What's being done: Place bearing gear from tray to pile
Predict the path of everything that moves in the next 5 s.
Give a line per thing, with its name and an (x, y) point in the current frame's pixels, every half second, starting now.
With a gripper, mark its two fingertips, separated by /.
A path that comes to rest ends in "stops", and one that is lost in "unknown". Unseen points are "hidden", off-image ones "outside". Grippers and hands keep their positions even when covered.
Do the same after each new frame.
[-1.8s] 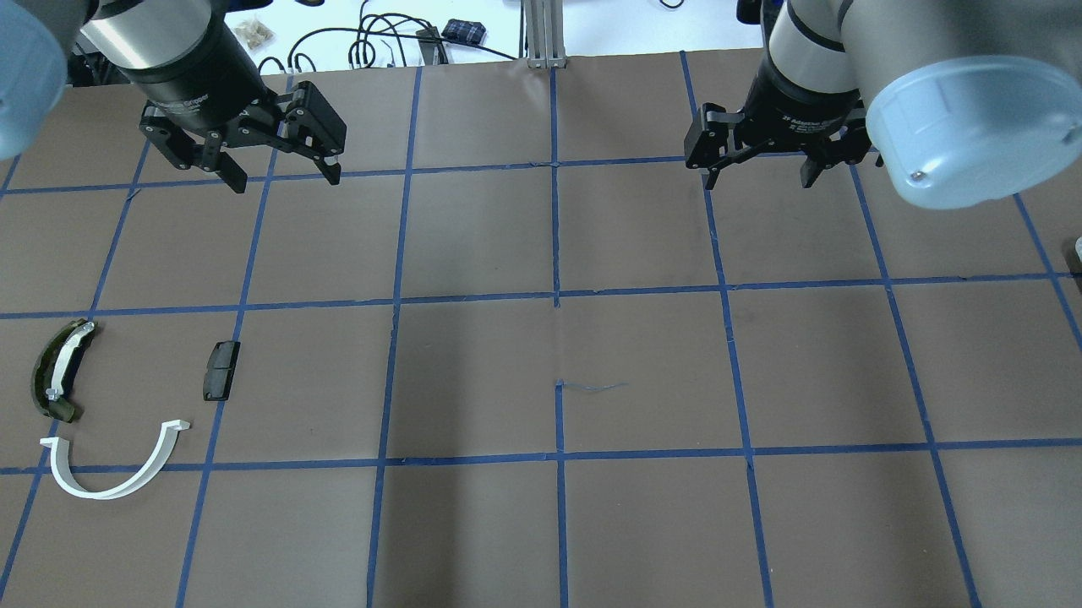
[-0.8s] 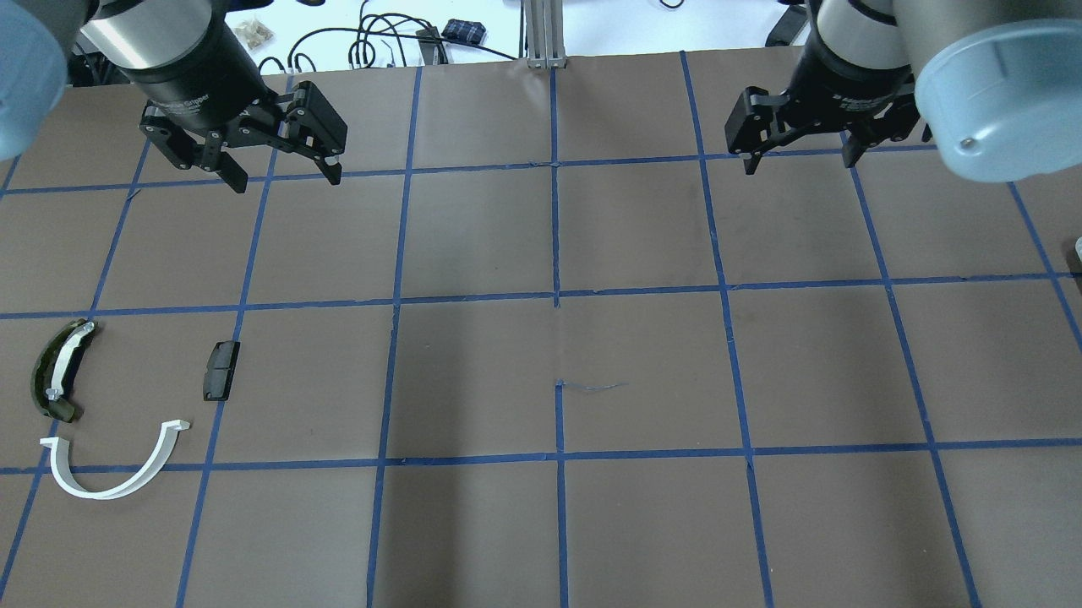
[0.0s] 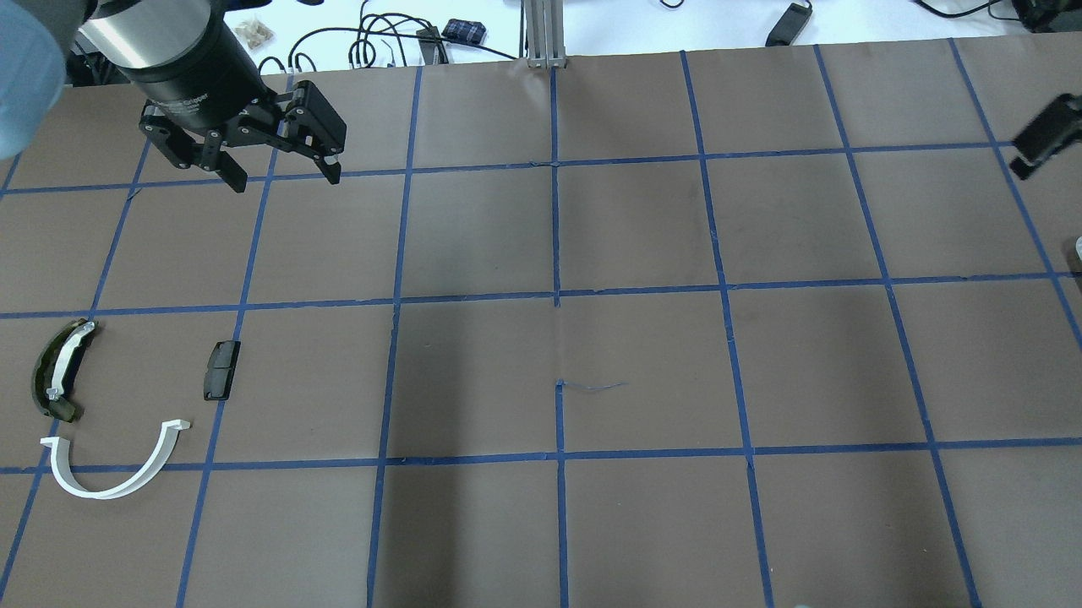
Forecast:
small black bearing gear: hidden hidden hidden hidden hidden hidden hidden hidden (870, 211) (707, 259) (571, 299)
robot's right gripper: outside outside outside outside outside outside outside (1061, 232)/(1067, 218) (839, 210)/(850, 200) (671, 248)/(686, 243) (563, 309)/(577, 305)

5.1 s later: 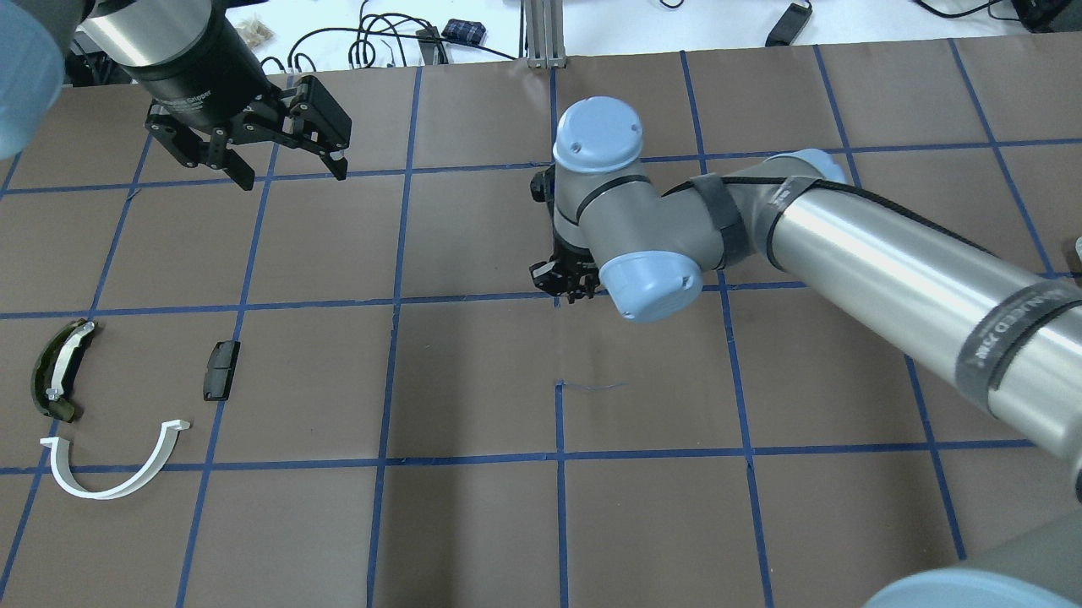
small black bearing gear: (571, 299) (544, 326) (544, 326) (544, 326) (544, 326) (544, 326) (544, 326) (544, 326) (524, 305) (422, 272) (267, 266)
robot's left gripper: (253, 181)/(340, 170) (253, 181)/(340, 170) (259, 180)/(344, 169) (408, 199)/(482, 186) (497, 274)/(563, 268) (517, 310)/(578, 304) (524, 325)/(580, 318) (538, 323)/(567, 320) (534, 304)/(554, 302) (433, 266)/(454, 265) (254, 264)/(275, 266)
robot's right gripper: (559, 314)/(574, 311) (544, 310)/(574, 304) (655, 223)/(718, 211) (891, 188)/(954, 167) outside outside outside outside outside outside (940, 176)/(956, 170)

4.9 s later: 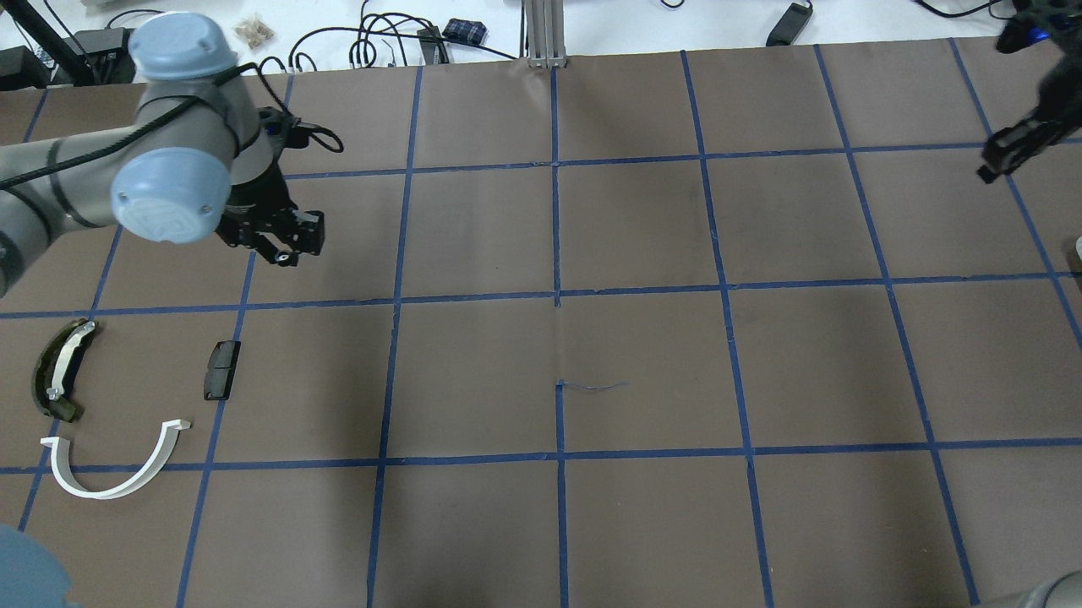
small black bearing gear: (284, 260) (180, 299) (175, 328) (178, 350) (181, 353) (181, 353) (181, 353) hidden hidden hidden hidden
small black bearing gear: (986, 176) (729, 228) (626, 276) (562, 311) stops
robot's left gripper: (280, 259)/(301, 261) (168, 300)/(189, 301) (170, 343)/(188, 343) (162, 333)/(199, 333) (180, 272)/(240, 275) (266, 238)/(331, 233) (416, 244)/(480, 235) (522, 278)/(581, 269) (539, 300)/(589, 293) (543, 308)/(588, 302) (548, 313)/(586, 307)
robot's right gripper: (988, 176)/(1005, 169) (714, 230)/(731, 228) (581, 305)/(597, 305) (559, 310)/(575, 311) (549, 297)/(582, 298) (584, 218)/(653, 216) (702, 181)/(788, 172) (765, 182)/(858, 170) stops

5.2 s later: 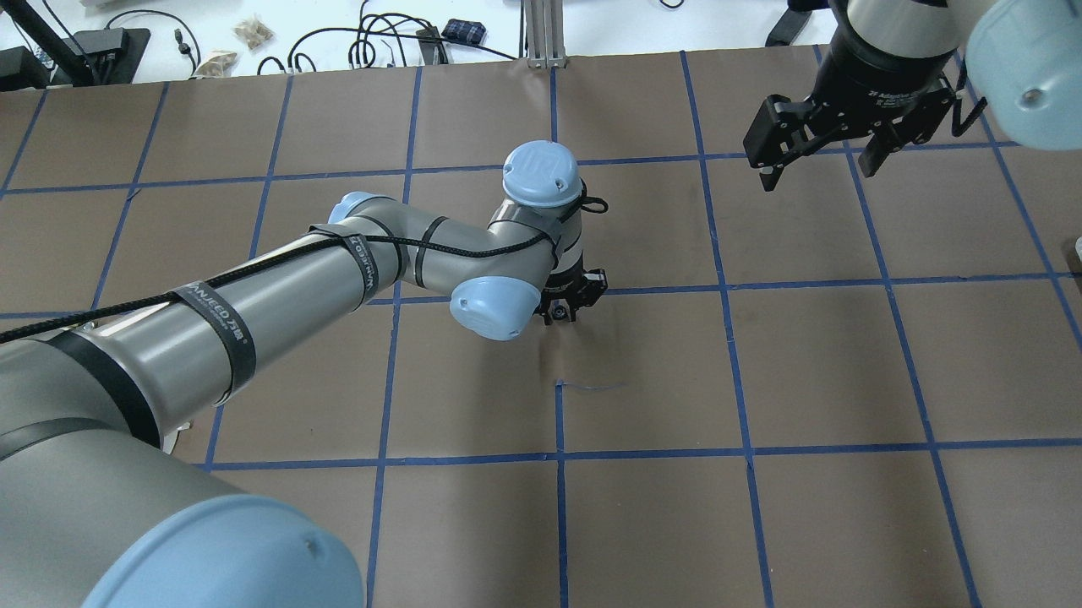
small black bearing gear: (560, 312) (546, 295) (521, 281) (369, 311) (216, 341) (129, 356) (150, 345) (159, 341) (156, 347) (166, 351) (166, 351)
robot's left gripper: (554, 314)/(583, 310) (563, 306)/(579, 303) (487, 273)/(503, 271) (297, 272)/(314, 271) (138, 335)/(154, 334) (127, 363)/(141, 362) (159, 341)/(172, 340) (159, 340)/(173, 340) (157, 346)/(170, 345) (153, 350)/(171, 349) (140, 328)/(178, 327)

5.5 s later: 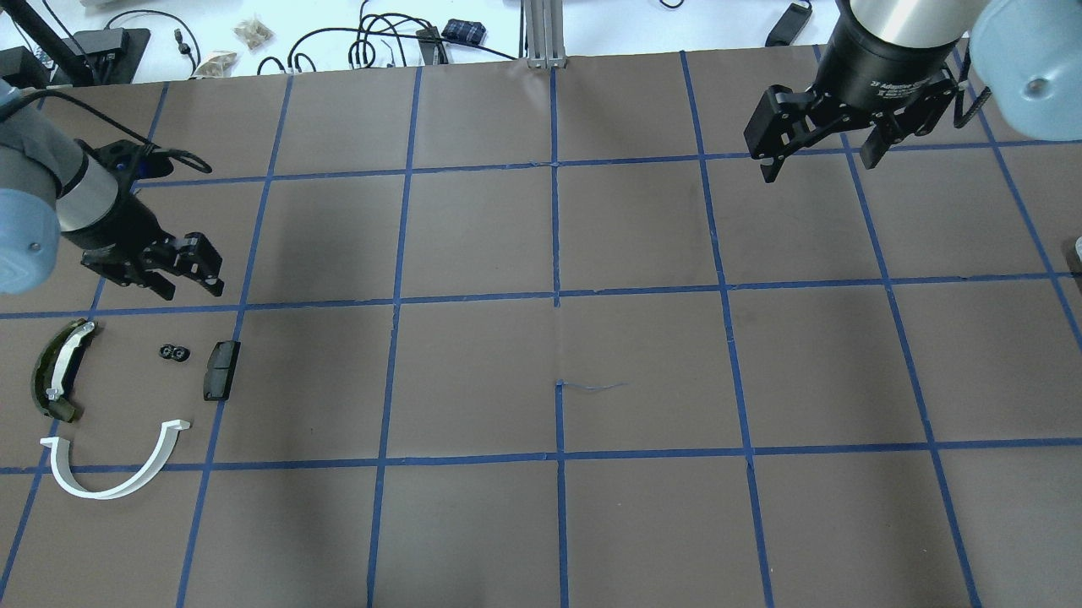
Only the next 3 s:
robot's left gripper: (175, 293)/(221, 289) (241, 209)/(305, 203) (235, 175)/(321, 168) (216, 181)/(304, 176) stops
robot's right gripper: (771, 174)/(863, 162) (772, 174)/(865, 162) (769, 167)/(862, 157) (765, 149)/(860, 152) stops

